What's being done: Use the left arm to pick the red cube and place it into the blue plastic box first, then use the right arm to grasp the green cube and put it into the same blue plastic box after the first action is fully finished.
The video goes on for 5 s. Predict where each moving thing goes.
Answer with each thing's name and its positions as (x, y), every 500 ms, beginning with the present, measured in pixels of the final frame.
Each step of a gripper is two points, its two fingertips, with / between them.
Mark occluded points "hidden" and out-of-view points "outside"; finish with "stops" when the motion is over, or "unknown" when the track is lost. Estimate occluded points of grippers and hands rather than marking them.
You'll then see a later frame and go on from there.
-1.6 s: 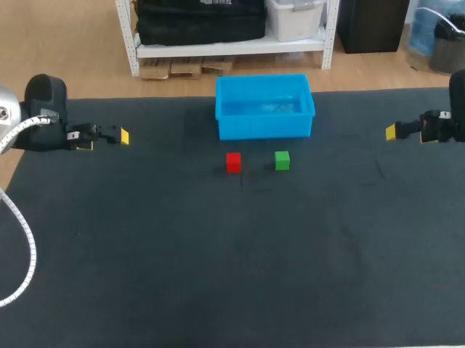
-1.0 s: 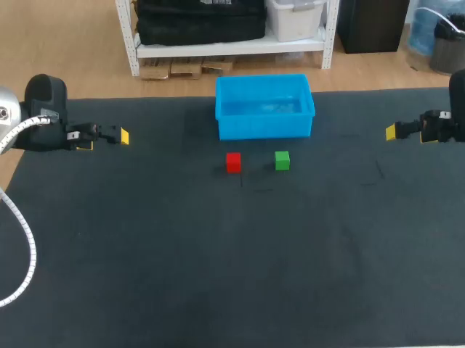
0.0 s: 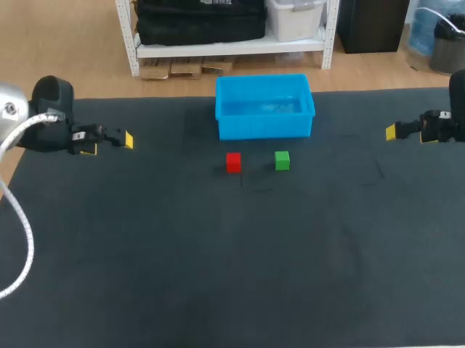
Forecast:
robot's left gripper: (95, 150)/(128, 146) (132, 146)/(170, 138) (141, 140)/(182, 135) (142, 139)/(183, 135) (161, 143)/(202, 138) (190, 142)/(230, 140) (204, 143)/(244, 141) (207, 146)/(246, 146) (208, 152)/(247, 152) (208, 161)/(247, 160) (209, 165)/(246, 163)

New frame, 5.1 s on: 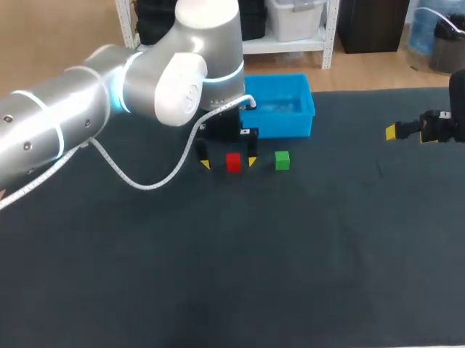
red cube: (233, 162) (234, 162) (234, 162) (234, 144) (231, 114) (221, 101) (212, 110) (212, 108) (217, 102) (226, 96) (235, 89)
robot's left gripper: (208, 166)/(246, 164) (215, 167)/(240, 166) (225, 166)/(238, 166) (226, 148)/(239, 148) (227, 119)/(241, 120) (216, 100)/(229, 103) (207, 113)/(219, 116) (207, 112)/(219, 116) (213, 97)/(223, 101) (224, 91)/(233, 95) (234, 86)/(244, 90)

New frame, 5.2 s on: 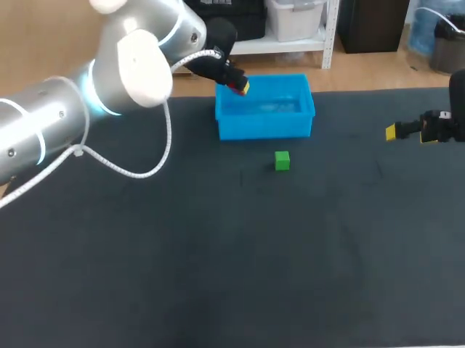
red cube: (238, 87) (239, 93) (240, 99) (243, 115) (249, 117) stops
robot's left gripper: (234, 87)/(244, 91) (235, 91)/(245, 94) (237, 102)/(247, 104) (235, 104)/(247, 106) (231, 95)/(261, 101) (232, 74)/(263, 82) (219, 69)/(250, 79) (192, 89)/(225, 99) (169, 113)/(201, 124) (161, 123)/(190, 135) (161, 127)/(187, 139)

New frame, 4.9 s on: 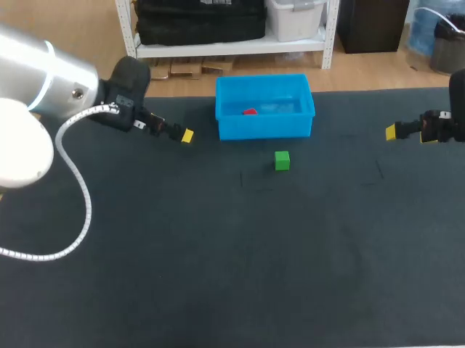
robot's right gripper: (388, 137)/(421, 139) (388, 137)/(421, 139) (356, 137)/(391, 133) (315, 153)/(357, 150) (312, 151)/(354, 148) (309, 150)/(351, 149) (289, 141)/(331, 141) (274, 144)/(315, 143) (271, 154)/(311, 152) (266, 162)/(304, 160) (265, 161)/(302, 158)

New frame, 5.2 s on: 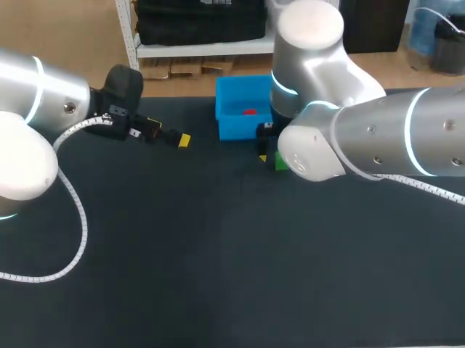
green cube: (282, 161) (282, 161) (283, 161) (286, 155) (289, 139) (295, 113) (296, 104) (293, 100) (291, 96) hidden hidden
robot's right gripper: (267, 160)/(304, 157) (268, 163)/(305, 160) (275, 164)/(293, 162) (279, 163)/(292, 161) (282, 141)/(295, 140) (288, 114)/(302, 115) (290, 104)/(304, 106) (290, 107)/(304, 108) (284, 100)/(297, 101) (282, 87)/(295, 88) (278, 83)/(290, 84)

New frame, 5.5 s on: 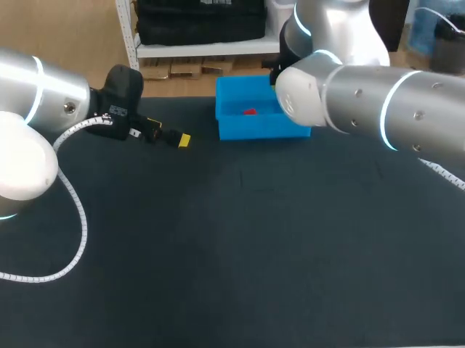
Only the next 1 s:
robot's right gripper: (276, 89)/(289, 90) (277, 98)/(289, 98) (268, 96)/(296, 97)

